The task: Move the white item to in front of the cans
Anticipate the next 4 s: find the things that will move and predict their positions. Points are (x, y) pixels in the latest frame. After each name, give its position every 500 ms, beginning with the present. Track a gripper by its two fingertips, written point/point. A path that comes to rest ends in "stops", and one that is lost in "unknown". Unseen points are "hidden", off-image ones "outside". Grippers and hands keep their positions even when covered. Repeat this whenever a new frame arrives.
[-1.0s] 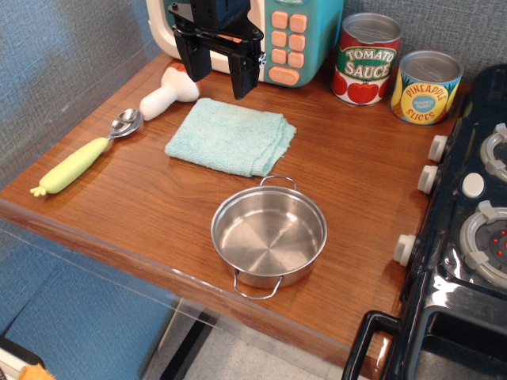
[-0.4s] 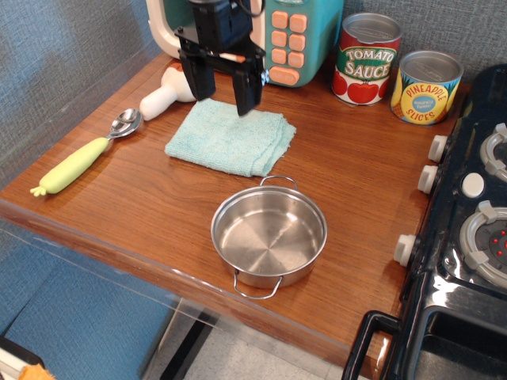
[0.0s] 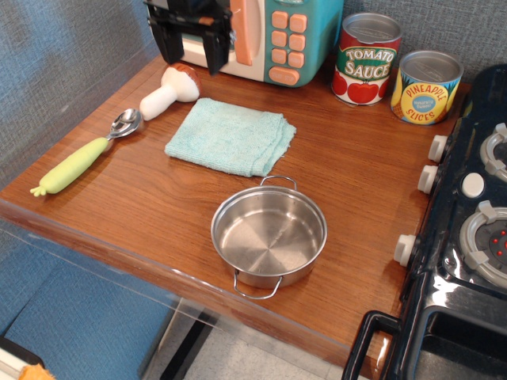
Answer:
white toy mushroom with brown cap: (173, 89) (173, 89) (170, 89) (165, 68) (170, 48) (263, 74) (318, 112) (329, 127) (340, 142)
black robot gripper: (172, 62)/(215, 73) (153, 62)/(195, 72) (154, 82)/(195, 91) (154, 62)/(187, 69) (162, 42)/(193, 49) (255, 66)/(287, 74) (311, 104)/(343, 116) (319, 106)/(360, 123) (327, 108)/(378, 130)

